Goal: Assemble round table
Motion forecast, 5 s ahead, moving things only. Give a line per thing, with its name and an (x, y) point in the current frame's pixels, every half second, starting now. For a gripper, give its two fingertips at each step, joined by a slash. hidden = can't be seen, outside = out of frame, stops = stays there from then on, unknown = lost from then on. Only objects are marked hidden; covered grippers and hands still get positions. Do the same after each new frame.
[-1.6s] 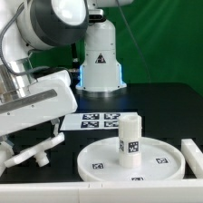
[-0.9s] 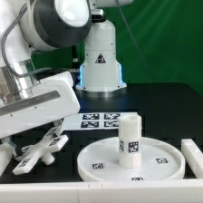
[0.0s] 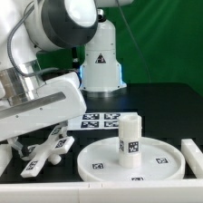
gripper: (29, 154)/(61, 144) (29, 148)/(61, 137) (28, 143)/(60, 129) (21, 145)/(49, 125) (25, 150)/(53, 129) (32, 152)/(60, 130) (31, 152)/(59, 131) (33, 156)/(60, 135) (33, 157)/(60, 136) (38, 153)/(55, 140) (47, 147)/(47, 147)

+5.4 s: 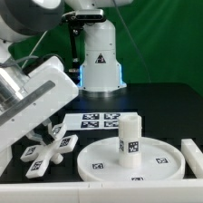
white cross-shaped table base: (49, 151) (52, 150) (54, 150) (55, 150) (56, 150) (56, 150) (54, 148) (60, 136) (70, 116) (84, 106) (110, 97)
gripper: (51, 142)/(51, 142) (46, 149)/(65, 135) (39, 153)/(67, 133) (40, 157)/(67, 137) (40, 158)/(68, 139) (40, 161)/(68, 144) (44, 159)/(64, 146) (48, 141)/(71, 130) (56, 130)/(79, 119) (73, 102)/(99, 93) (96, 94)/(120, 87)

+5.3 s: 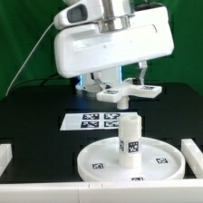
white cross-shaped table base: (126, 91) (130, 101) (130, 107) (129, 110) (130, 111) (131, 110) (132, 109) (132, 111) stops
gripper: (112, 96)/(136, 90) (117, 105)/(141, 99) (117, 114)/(141, 108) (117, 115)/(140, 109) (118, 114)/(143, 110) (120, 113)/(142, 111) (121, 113)/(143, 111) (124, 97)/(154, 93) (123, 98)/(158, 91) (119, 102)/(150, 93) (118, 105)/(149, 96)

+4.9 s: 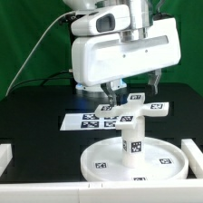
gripper: (119, 104)/(148, 95) (118, 113)/(148, 104) (122, 115)/(148, 108) (123, 114)/(147, 110) (124, 111)/(144, 112) (128, 110)/(141, 112) (130, 110)/(140, 113) (127, 98)/(157, 99) (120, 101)/(156, 96) (118, 103)/(152, 96) (119, 112)/(153, 105)

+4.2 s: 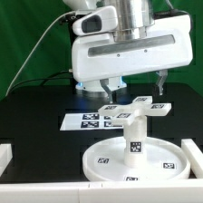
gripper: (118, 102)/(153, 95) (117, 106)/(152, 99) (119, 115)/(153, 108) (124, 115)/(147, 111) (125, 114)/(149, 114) (127, 113)/(146, 115) (131, 112)/(140, 116) (131, 101)/(148, 106) (122, 101)/(154, 99) (122, 103)/(158, 98) (122, 106)/(157, 100)

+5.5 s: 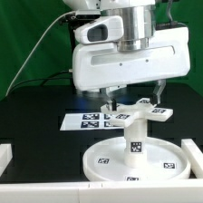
gripper: (117, 110)/(151, 104) (119, 117)/(153, 111) (124, 116)/(147, 112) (125, 114)/(148, 115) (127, 113)/(145, 116) (130, 112)/(142, 118) (125, 102)/(154, 103) (123, 105)/(160, 101) (127, 108)/(158, 102) (120, 111)/(152, 105) (123, 119)/(153, 113)

